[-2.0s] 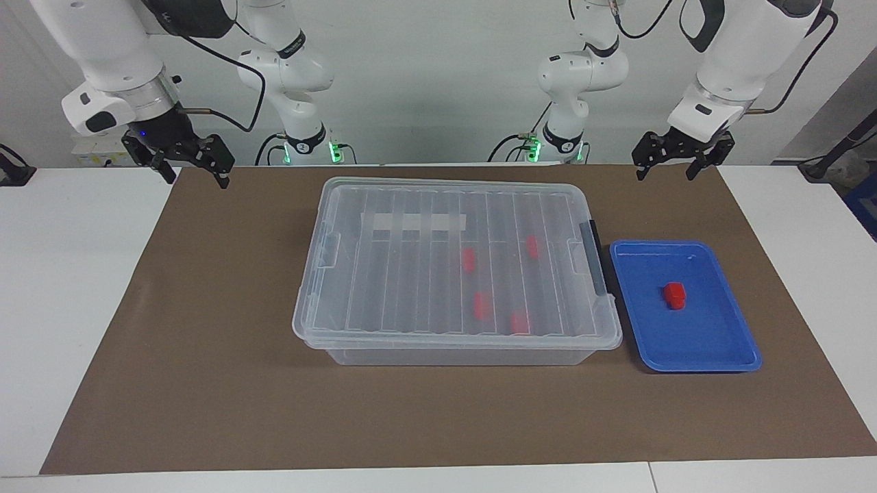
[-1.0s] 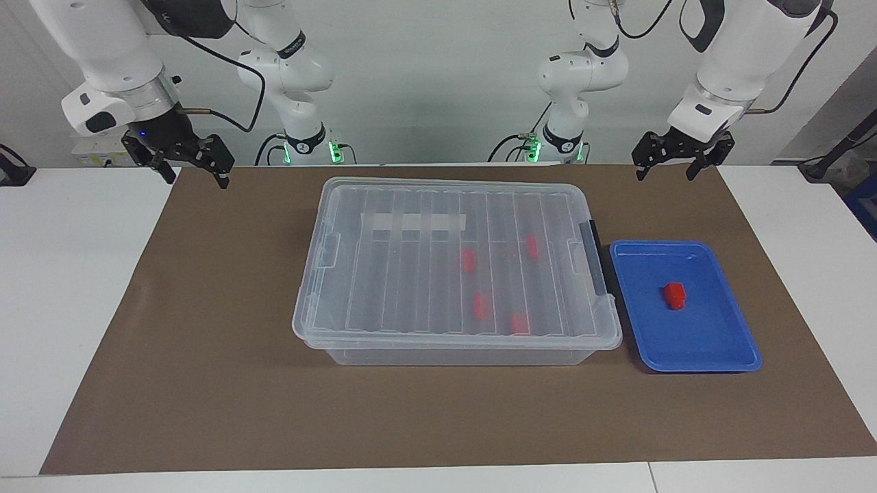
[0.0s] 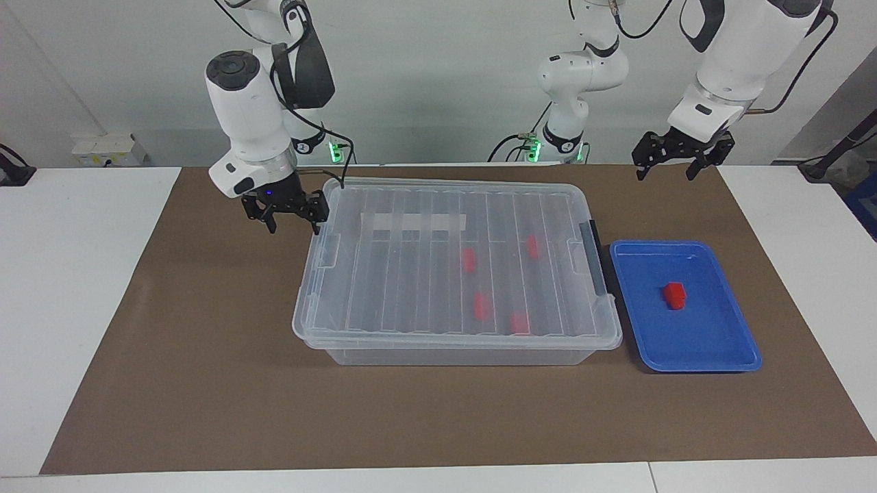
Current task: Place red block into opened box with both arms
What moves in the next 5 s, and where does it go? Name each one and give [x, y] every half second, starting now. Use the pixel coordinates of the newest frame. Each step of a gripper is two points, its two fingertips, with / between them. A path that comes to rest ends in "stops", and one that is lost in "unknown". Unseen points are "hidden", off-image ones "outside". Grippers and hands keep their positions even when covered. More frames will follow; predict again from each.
clear plastic lid: [455, 259] [455, 259] [445, 257] [411, 257] [380, 257] [351, 257] [337, 257] stops
red block: [674, 294] [674, 294] [674, 294] [674, 294] [674, 294] [674, 294] [674, 294] [674, 295] [673, 293] [666, 278] [605, 257]
robot's left gripper: [643, 176]/[689, 175] [643, 176]/[689, 175] [644, 178]/[691, 177] [667, 199]/[712, 195] [674, 239]/[715, 236] [669, 271]/[706, 269] [659, 287]/[695, 286] [658, 292]/[692, 292] [666, 293]/[680, 292] [668, 270]/[678, 266] [600, 260]/[606, 252]
robot's right gripper: [271, 230]/[312, 231] [293, 229]/[331, 232] [275, 231]/[313, 234] [239, 236]/[279, 235] [203, 235]/[243, 232] [172, 233]/[213, 228] [165, 229]/[209, 224] [175, 207]/[223, 210] [170, 186]/[221, 192] [184, 181]/[232, 190] [189, 182]/[237, 191]

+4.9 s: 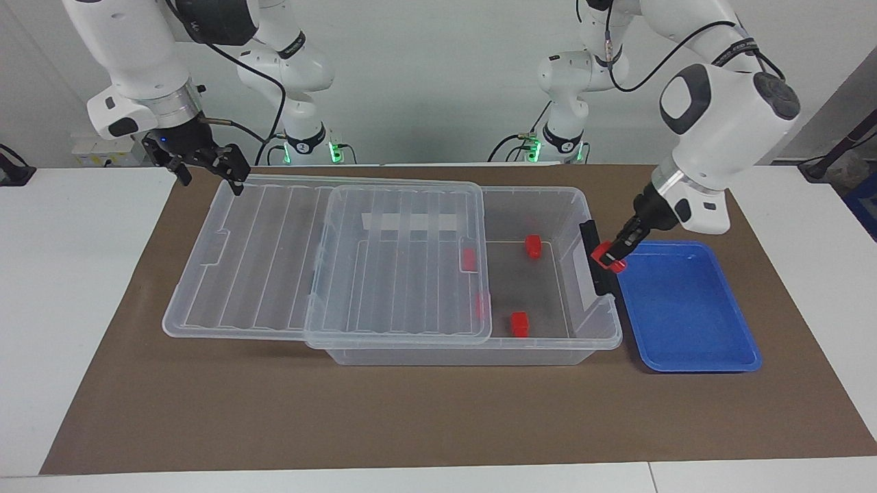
clear plastic lid: [337, 257] [337, 257] [337, 257] [337, 257] [337, 257] [337, 257] [348, 257] [386, 257] [429, 257] [445, 257] [455, 259]
red block: [608, 257] [578, 254] [541, 263] [525, 271] [522, 278] stops
robot's left gripper: [609, 261]/[615, 253] [531, 258]/[542, 251] [522, 267]/[534, 262] [517, 281]/[529, 276] [515, 280]/[546, 267] [567, 216]/[607, 203] [644, 179]/[691, 178] [652, 194]/[698, 195] [642, 195]/[686, 198] [642, 196]/[687, 201] [644, 200]/[689, 205]
robot's right gripper: [187, 182]/[236, 191] [193, 181]/[241, 190] [191, 184]/[239, 193] [192, 214]/[214, 218] [176, 231]/[177, 231] [178, 245]/[178, 245] [200, 250]/[200, 250] [244, 251]/[244, 251] [285, 248]/[285, 248] [299, 246]/[299, 246] [307, 245]/[307, 245]

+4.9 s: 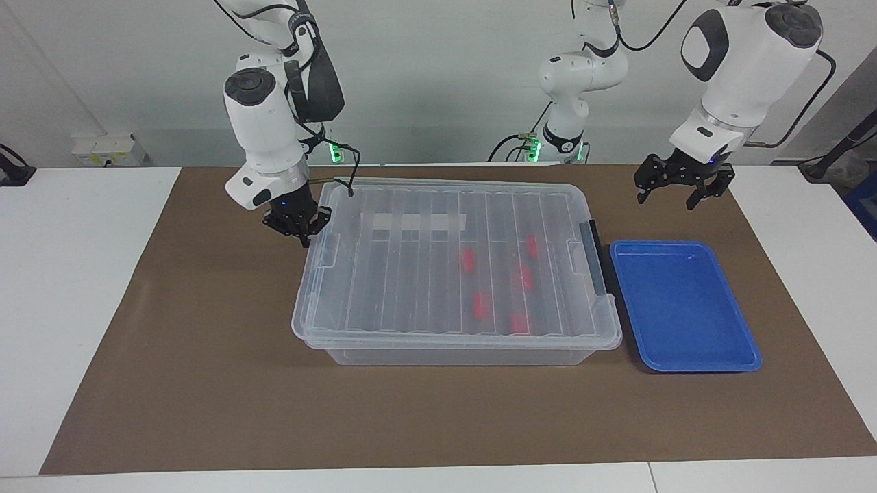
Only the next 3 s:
robot's left gripper: [644, 200]/[689, 204] [635, 199]/[681, 205] [625, 198]/[671, 205] stops
robot's right gripper: [307, 245]/[307, 245] [308, 245]/[308, 245] [311, 244]/[311, 244] [313, 243]/[313, 243] [264, 228]/[296, 229] [189, 202]/[233, 210] [187, 190]/[235, 197]

